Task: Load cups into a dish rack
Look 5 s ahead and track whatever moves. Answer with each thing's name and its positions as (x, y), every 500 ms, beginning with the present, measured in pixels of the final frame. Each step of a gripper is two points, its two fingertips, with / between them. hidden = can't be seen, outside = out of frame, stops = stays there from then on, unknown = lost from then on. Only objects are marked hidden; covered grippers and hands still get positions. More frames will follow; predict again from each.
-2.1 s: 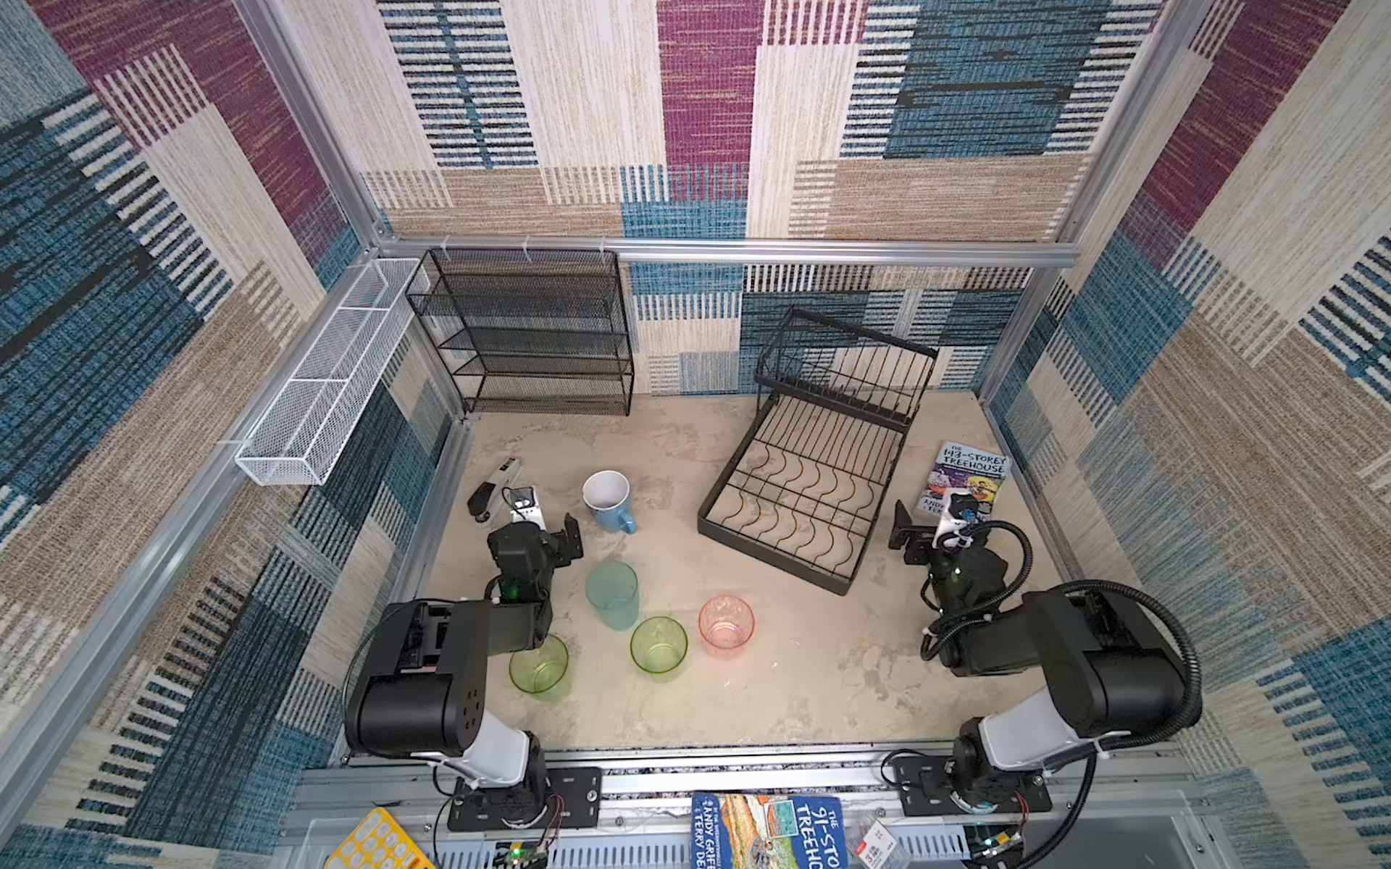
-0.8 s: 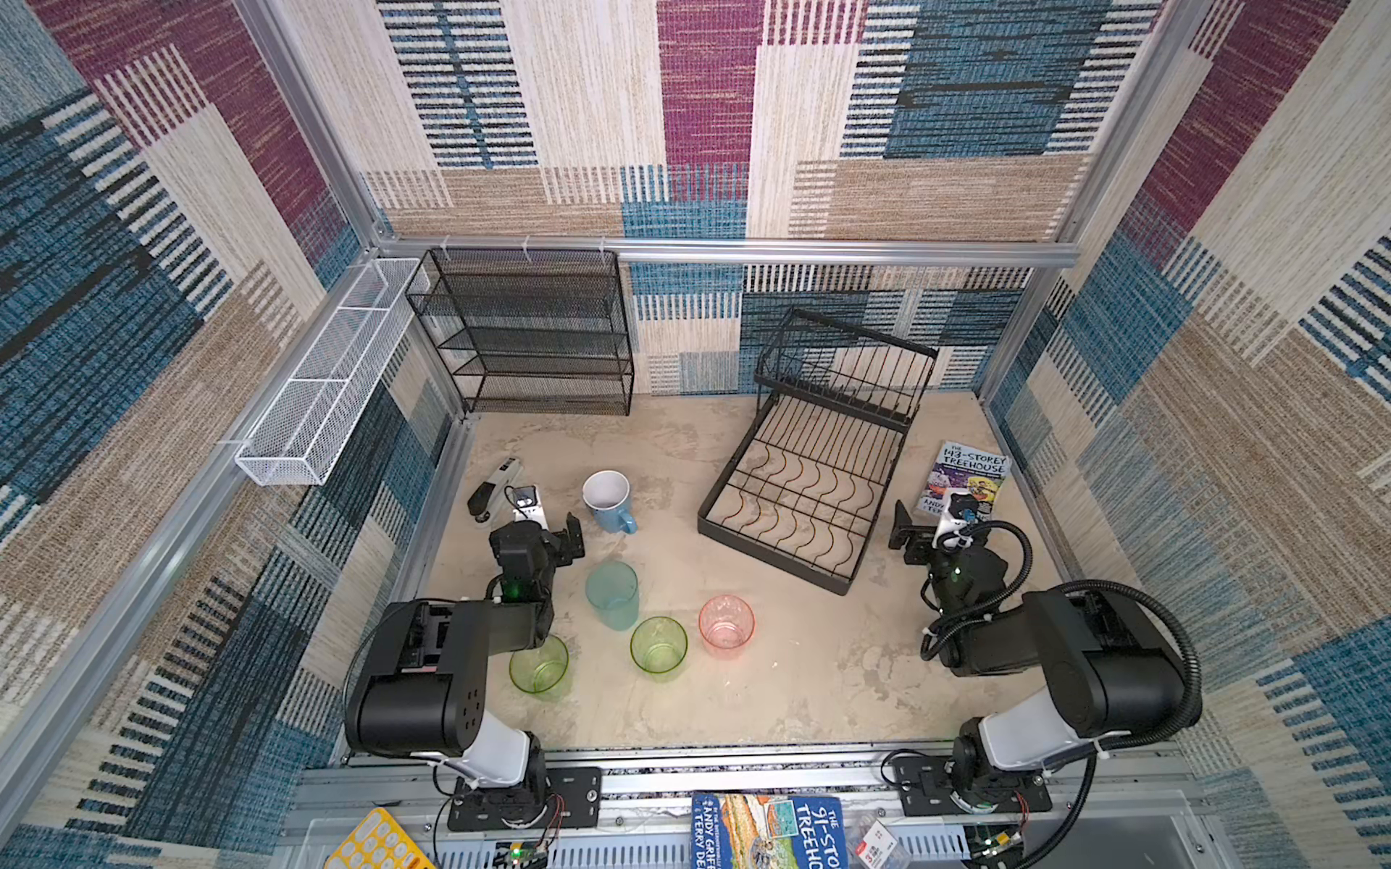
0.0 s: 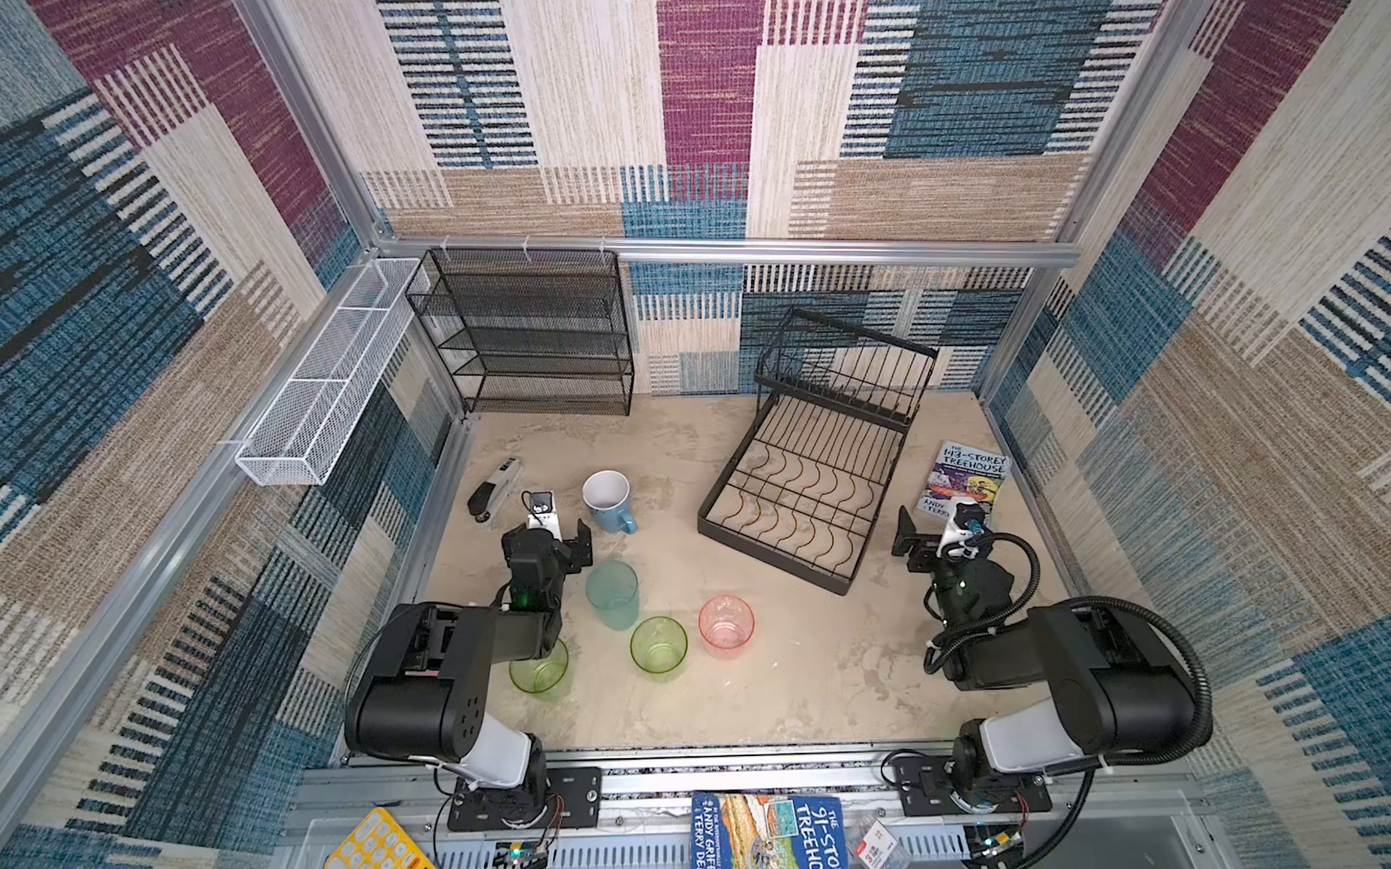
black wire dish rack: (815, 452) (815, 452) (815, 452) (815, 452) (815, 452) (815, 452) (819, 452) (839, 454) stops
robot's left gripper: (527, 526)/(579, 523) (522, 512)/(577, 508) (498, 480)/(559, 469) (566, 459)/(628, 462) (597, 466)/(654, 472) stops
robot's right gripper: (903, 509)/(961, 512) (922, 500)/(982, 509) (938, 486)/(998, 502) (914, 482)/(969, 503) (876, 497)/(925, 511) (869, 508)/(915, 517) (883, 500)/(929, 509) (906, 490)/(951, 502) (912, 484)/(956, 497) (869, 481)/(913, 486) (765, 473)/(804, 470)

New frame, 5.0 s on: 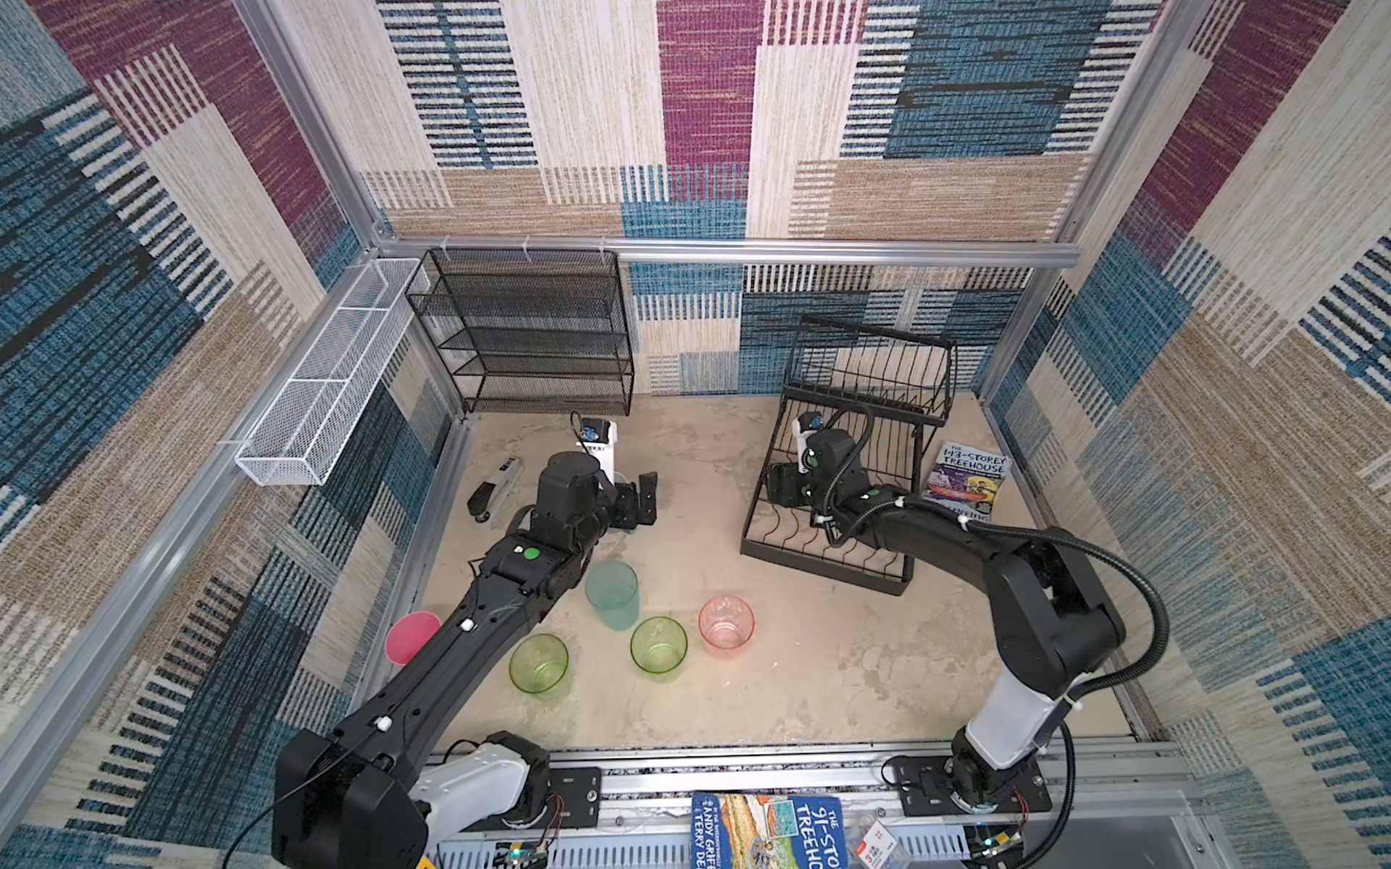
black wire dish rack: (848, 454) (843, 454) (836, 454) (806, 450) stops
translucent pink cup: (726, 626) (726, 626) (726, 626) (726, 626) (726, 626) (726, 626) (726, 626) (726, 626) (726, 626) (721, 614) (732, 590)
robot's right gripper: (766, 473)/(804, 470) (745, 470)/(774, 470) (738, 476)/(753, 476) (702, 477)/(725, 473) (704, 491)/(736, 483) (730, 538)/(762, 523) (731, 609)/(756, 592) (732, 618)/(750, 606) (737, 607)/(745, 601) (739, 601)/(741, 599) (750, 578)/(752, 576)

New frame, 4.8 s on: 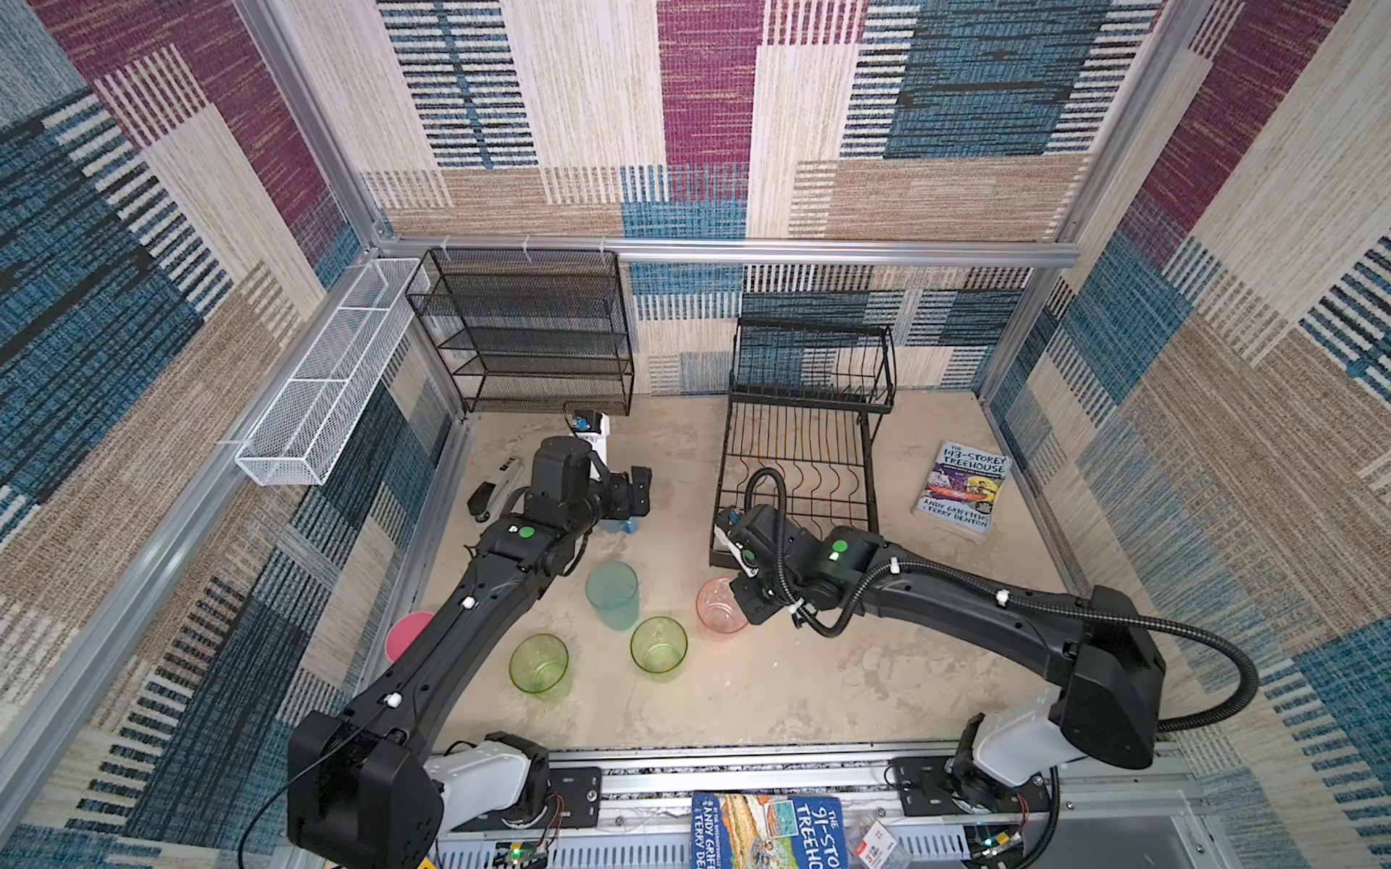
translucent pink cup: (724, 606) (743, 565) (756, 520) (750, 497) (732, 488) (714, 480) stops
robot's left gripper: (594, 471)/(649, 473) (597, 473)/(649, 470) (618, 482)/(659, 459) (664, 514)/(678, 468) (686, 490)/(684, 441) (697, 479)/(691, 433) (697, 478)/(693, 437) (691, 476)/(688, 439) stops
robot's right gripper: (742, 591)/(744, 589) (767, 550)/(769, 548) (785, 511)/(787, 510) (779, 487)/(782, 485) (766, 483)/(769, 481) (747, 470)/(749, 468) (740, 468)/(742, 466) (737, 467)/(739, 465) (725, 470)/(742, 456) (724, 474)/(746, 456) (720, 481)/(738, 464)

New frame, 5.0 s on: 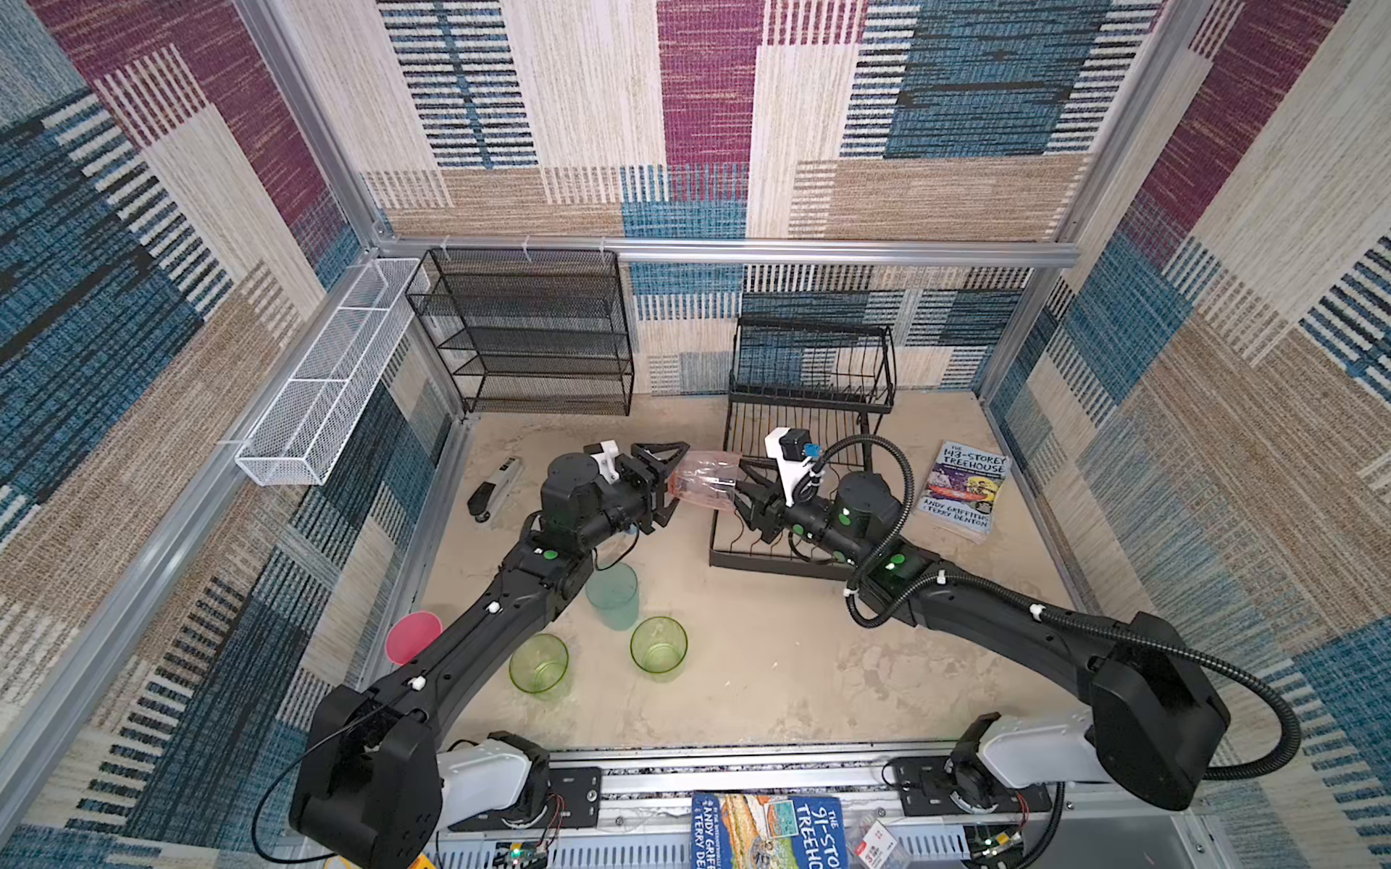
translucent pink cup: (706, 480) (702, 479) (697, 477) (695, 474) (696, 473) (698, 471) (698, 470) (704, 477) (737, 506) (752, 519) (755, 522)
robot's left gripper: (686, 480)/(687, 446) (684, 479)/(685, 446) (682, 475)/(683, 443) (682, 475)/(683, 441) (690, 475)/(691, 442) (688, 471)/(689, 439) (682, 468)/(687, 436) (675, 469)/(689, 441) (704, 476)/(733, 465) (734, 493)/(772, 501) (739, 496)/(776, 509)
robot's right gripper: (720, 481)/(738, 464) (707, 487)/(722, 468) (700, 483)/(714, 464) (697, 483)/(709, 463) (694, 483)/(707, 462) (700, 484)/(716, 461) (713, 481)/(735, 459) (754, 480)/(780, 463) (829, 470)/(858, 466) (844, 481)/(873, 479) (842, 492)/(870, 488)

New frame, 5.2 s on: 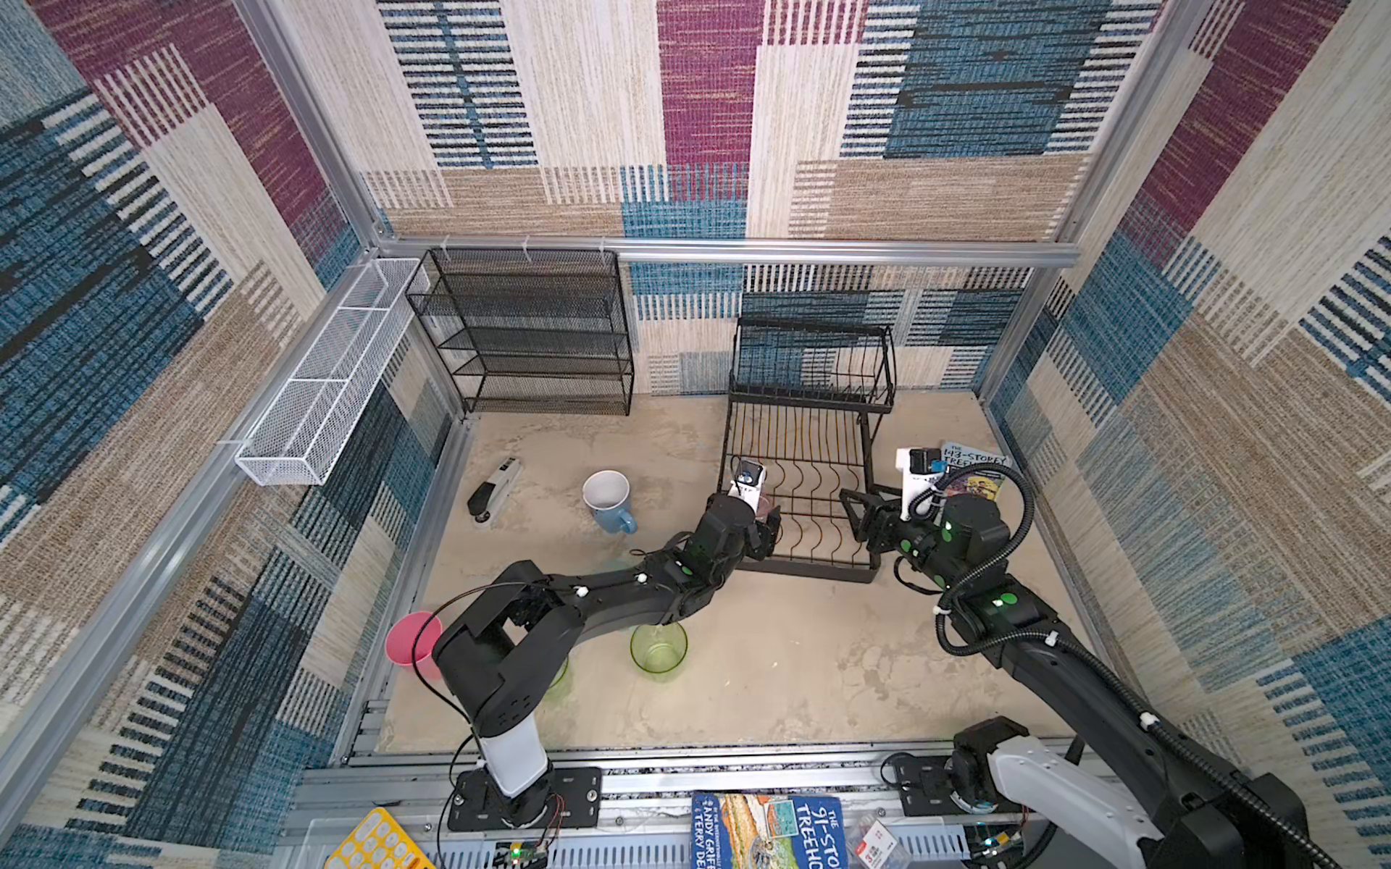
robot's left gripper: (740, 496)/(777, 509) (737, 494)/(775, 505) (734, 488)/(772, 500) (731, 489)/(768, 501) (727, 489)/(764, 500) (723, 494)/(760, 506) (727, 497)/(763, 510) (730, 503)/(765, 518) (724, 496)/(769, 514) (731, 470)/(780, 491) (691, 480)/(741, 493)

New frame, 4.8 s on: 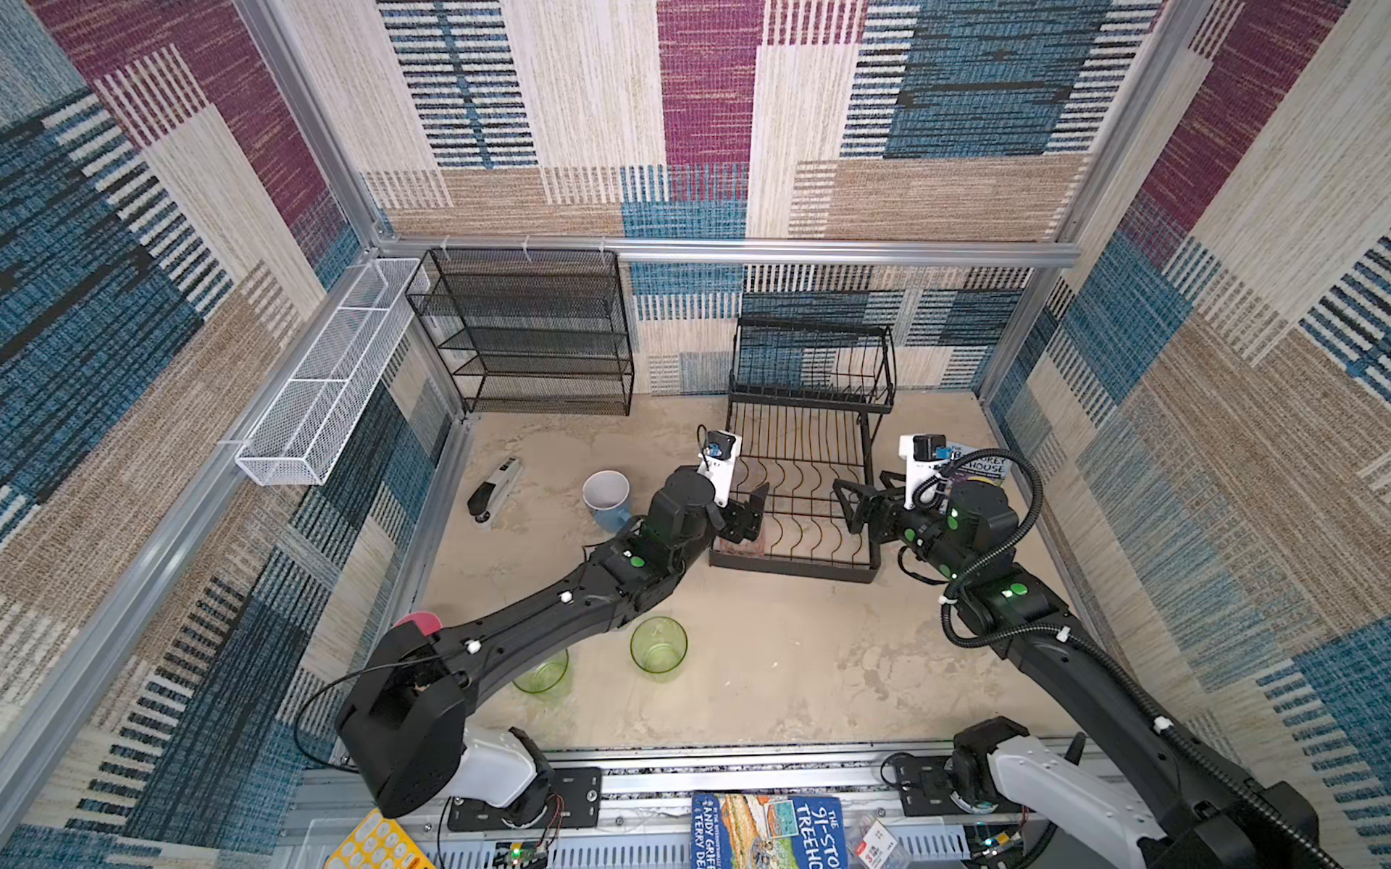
translucent green cup: (658, 647) (658, 647) (658, 647) (658, 647) hidden hidden hidden (724, 567) (754, 531) (784, 497) (794, 486)
robot's left gripper: (716, 467)/(766, 486) (648, 517)/(700, 524) (594, 537)/(645, 534) (592, 537)/(644, 526) (591, 532)/(640, 520) (588, 535)/(636, 522) (587, 534)/(635, 521) (594, 525)/(640, 509) (642, 509)/(676, 482) (709, 500)/(721, 456) (735, 478)/(739, 427)
robot's right gripper: (834, 484)/(878, 476) (776, 527)/(815, 509) (698, 612)/(724, 577) (650, 674)/(662, 633) (644, 686)/(650, 657) (649, 683)/(651, 669) (654, 676)/(655, 672) (696, 636)/(697, 632) (756, 540)/(758, 538) (785, 507)/(787, 506) (793, 503)/(795, 501)

